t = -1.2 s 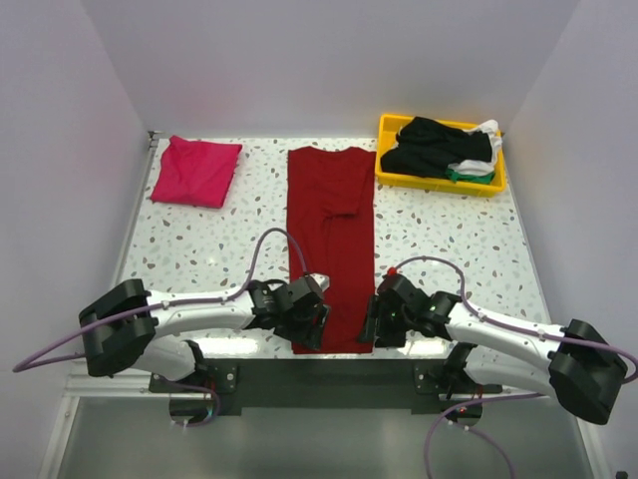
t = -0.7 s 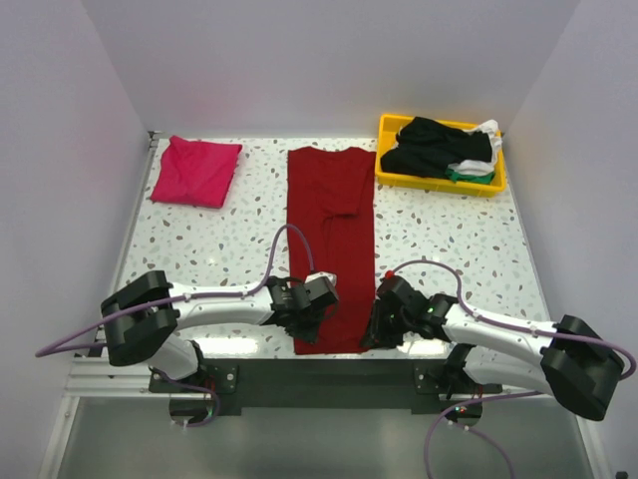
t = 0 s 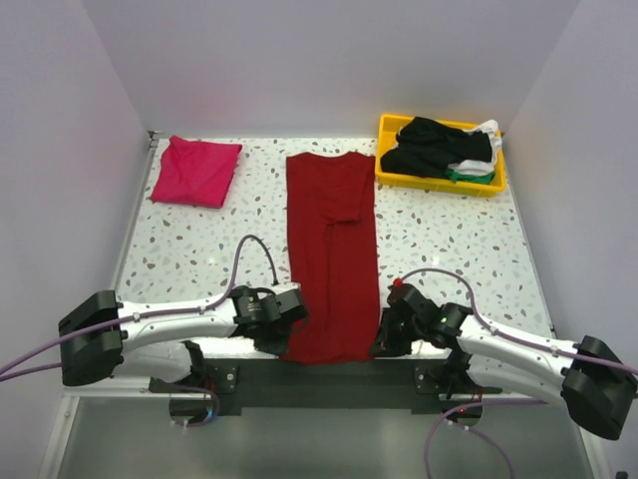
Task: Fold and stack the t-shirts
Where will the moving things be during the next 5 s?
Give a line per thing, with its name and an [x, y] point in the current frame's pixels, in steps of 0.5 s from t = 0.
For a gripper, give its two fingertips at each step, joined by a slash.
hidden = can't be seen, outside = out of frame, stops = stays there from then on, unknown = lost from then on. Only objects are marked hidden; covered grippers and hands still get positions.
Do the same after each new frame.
dark red t-shirt: [332, 257] [330, 257] [329, 241] [330, 224] [330, 221] [330, 221] [330, 221] [330, 221] [330, 229] [329, 261] [330, 252]
robot's left gripper: [282, 353]/[282, 353] [285, 354]/[285, 354] [293, 289]/[293, 289] [291, 236]/[291, 236] [283, 219]/[283, 219] [273, 208]/[304, 206] [271, 257]/[302, 255] [287, 281]/[298, 279] [295, 288]/[295, 288] [292, 311]/[292, 311] [289, 259]/[289, 259]
robot's right gripper: [370, 355]/[371, 355] [364, 348]/[365, 348] [358, 294]/[359, 294] [355, 239]/[356, 240] [362, 232]/[362, 233] [355, 224]/[373, 230] [360, 263]/[389, 270] [367, 277]/[380, 282] [373, 293]/[373, 293] [385, 313]/[385, 313] [384, 253]/[384, 253]

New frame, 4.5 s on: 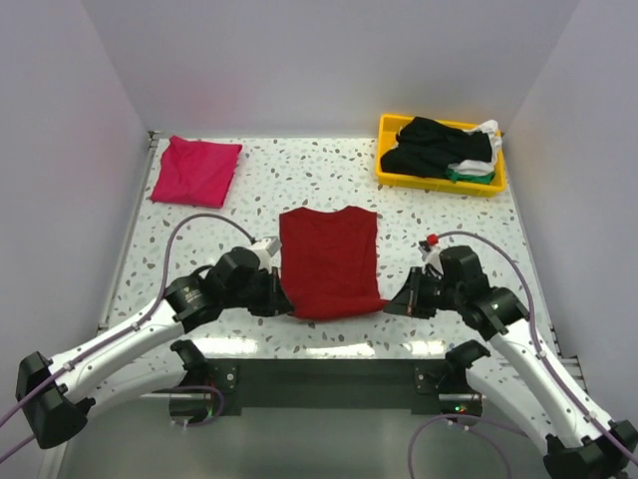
dark red t-shirt: [329, 263] [330, 252] [329, 244] [328, 236] [328, 236] [327, 235] [314, 226] [263, 192] [215, 167] [200, 162] [201, 172]
robot's left gripper: [293, 307]/[293, 307] [289, 253]/[289, 253] [290, 218]/[290, 218] [280, 205]/[306, 198] [276, 217]/[304, 216] [283, 225]/[306, 227] [291, 218]/[292, 218] [237, 165]/[238, 166] [187, 126]/[188, 126] [175, 138]/[177, 138] [126, 147]/[160, 144]
robot's right gripper: [385, 309]/[385, 309] [383, 243]/[383, 243] [380, 210]/[380, 210] [362, 192]/[389, 202] [370, 221]/[398, 229] [386, 233]/[417, 238] [403, 241]/[436, 246] [410, 240]/[444, 244] stops

